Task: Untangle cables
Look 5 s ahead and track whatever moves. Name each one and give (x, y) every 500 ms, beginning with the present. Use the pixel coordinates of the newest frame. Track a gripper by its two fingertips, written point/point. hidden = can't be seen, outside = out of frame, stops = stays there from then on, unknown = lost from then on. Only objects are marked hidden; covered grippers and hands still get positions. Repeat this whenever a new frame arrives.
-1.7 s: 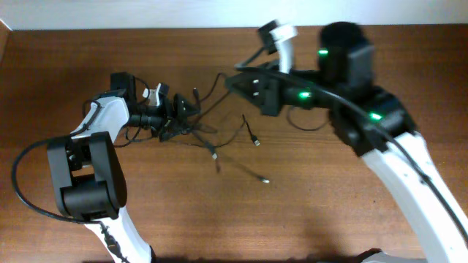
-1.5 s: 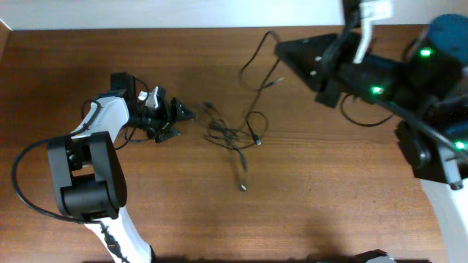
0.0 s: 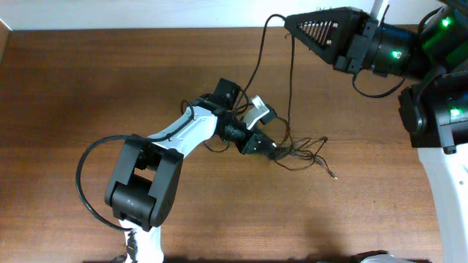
long black USB cable: (282, 99) (282, 109) (282, 118) (282, 126) (282, 126) (282, 126) (277, 126) (273, 126) (298, 125) (327, 123) (338, 123)
thin black cable: (296, 152) (269, 141) (241, 130) (219, 121) (219, 121) (222, 121) (220, 127) (218, 133) (218, 131) stops
short black USB cable: (301, 151) (267, 139) (232, 127) (205, 117) (203, 118) (203, 118) (200, 122) (197, 126) stops
robot's left gripper: (272, 146)/(274, 148) (215, 127)/(215, 127) (185, 128)/(185, 128) (170, 138)/(180, 129) (158, 113)/(182, 102) (196, 103)/(205, 103) (190, 115)/(190, 115) (188, 123)/(188, 123) (182, 123)/(182, 123) (172, 124)/(172, 124) (172, 124)/(172, 124)
robot's right gripper: (288, 23)/(288, 23) (343, 16)/(343, 16) (395, 68)/(395, 68) (406, 101)/(407, 102) (316, 125)/(335, 127) (301, 128)/(320, 128) (289, 143)/(309, 141) (288, 133)/(288, 133) (413, 140)/(413, 141) (395, 132)/(425, 151) (304, 105)/(335, 101)

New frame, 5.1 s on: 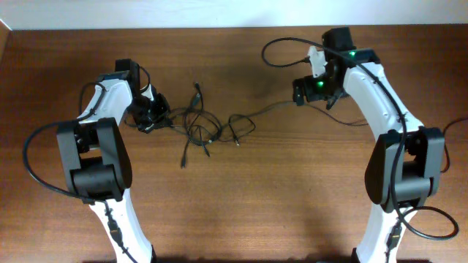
long black USB cable: (340, 124) (348, 135) (362, 141) (378, 145) (386, 145) stops
robot's left gripper: (172, 124)/(172, 124) (172, 124)/(172, 124) (172, 124)/(172, 124) (172, 124)/(172, 124) (174, 124)/(174, 124) (174, 124)/(174, 124) (176, 124)/(176, 124) (176, 128)/(194, 113) (181, 123)/(188, 118) (182, 122)/(183, 121) (183, 122)/(183, 122)
robot's right gripper: (294, 98)/(324, 92) (289, 112)/(301, 105) (282, 66)/(282, 66) (417, 69)/(417, 69) (402, 131)/(438, 149) (391, 128)/(425, 146) (391, 128)/(425, 146) (391, 128)/(424, 146) (355, 96)/(375, 117) (247, 103)/(272, 103) (224, 115)/(242, 111)

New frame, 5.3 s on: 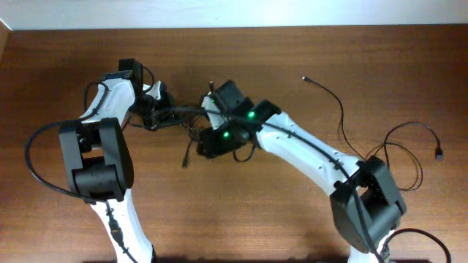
thin black cable: (222, 128) (215, 123) (218, 124) (217, 130) (207, 134) (205, 135) (205, 135) (203, 135) (199, 136) (218, 116) (230, 122)
short black USB cable: (199, 126) (202, 112) (216, 118) (222, 137) (221, 153) (221, 156) (221, 156) (219, 155) (227, 146) (232, 146) (231, 147)
robot's left gripper: (182, 122)/(182, 122) (182, 125)/(182, 125) (184, 123)/(184, 123) (180, 124)/(180, 124) (180, 124)/(180, 123) (170, 132)/(190, 114) (170, 130)/(190, 113) (170, 131)/(191, 113) (180, 122)/(180, 122) (180, 123)/(182, 121) (182, 124)/(186, 120)
robot's right gripper: (199, 151)/(212, 146) (197, 122)/(197, 122) (207, 114)/(207, 114) (240, 172)/(242, 172) (212, 155)/(239, 148) (204, 155)/(218, 150) (199, 140)/(212, 134) (205, 144)/(205, 144) (203, 106)/(203, 106) (237, 72)/(238, 72) (247, 102)/(247, 102)

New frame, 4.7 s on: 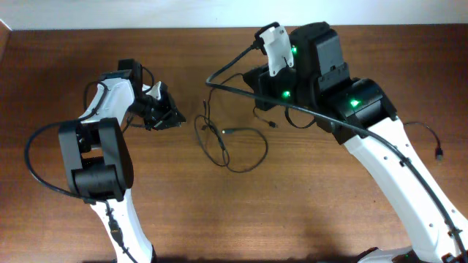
thin black cable: (225, 113) (234, 128) (240, 131) (244, 133) (245, 133) (246, 135) (249, 136) (249, 136) (249, 136) (249, 136) (242, 140)
short black USB cable: (232, 146) (231, 148) (230, 148) (230, 148) (230, 148) (230, 148) (230, 148) (230, 148) (228, 148) (228, 149) (223, 155)
robot's left gripper: (182, 124)/(186, 120) (182, 124)/(186, 120) (185, 122)/(190, 119) (191, 121)/(197, 118) (191, 121)/(197, 117) (191, 121)/(197, 117) (192, 121)/(197, 117) (201, 123)/(207, 120) (196, 128)/(206, 124) stops
robot's right gripper: (247, 78)/(247, 78) (246, 108)/(246, 108) (253, 120)/(254, 120) (234, 129)/(264, 123) (200, 105)/(227, 97) (215, 132)/(241, 127) (232, 137)/(243, 136) (235, 138)/(238, 138) (235, 139)/(239, 138) (237, 140)/(237, 140) (219, 126)/(220, 126)

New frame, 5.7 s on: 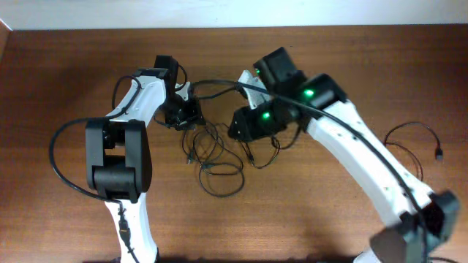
thin black cable: (231, 148) (231, 148) (231, 148) (231, 148) (240, 148) (250, 148) (260, 151) (256, 155) (254, 157) stops
short black USB cable: (214, 164) (214, 164) (214, 164) (214, 164) (219, 154) (226, 149) (234, 156) (228, 162) stops
robot's right gripper: (230, 134)/(242, 131) (216, 153)/(229, 152) (213, 148)/(222, 148) (221, 148)/(221, 148) (218, 121)/(218, 121) (251, 119)/(251, 119) (250, 124)/(250, 124) (227, 147)/(228, 147) (209, 151)/(233, 144) (243, 120)/(268, 118) (252, 148)/(266, 147)

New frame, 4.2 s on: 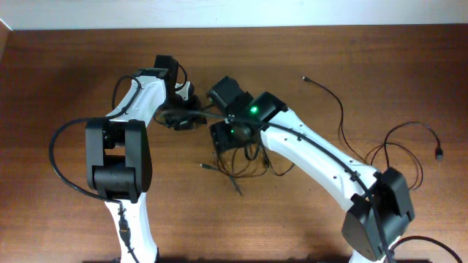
thin black cable: (254, 157) (253, 157) (251, 157) (250, 157) (247, 148) (243, 156) (239, 162) (240, 166) (243, 166) (244, 166) (244, 161)
short black USB cable: (227, 162) (225, 162) (224, 161) (223, 161) (219, 164) (217, 169) (216, 173) (216, 174) (217, 174) (217, 173) (218, 168)
robot's right gripper: (219, 141)/(244, 135) (254, 132)/(270, 131) (248, 150)/(261, 149) (240, 142)/(249, 141) (234, 117)/(234, 117) (258, 149)/(258, 149) (250, 170)/(250, 170) (236, 176)/(253, 172) (218, 136)/(228, 133) (248, 138)/(261, 135) (247, 147)/(247, 147)

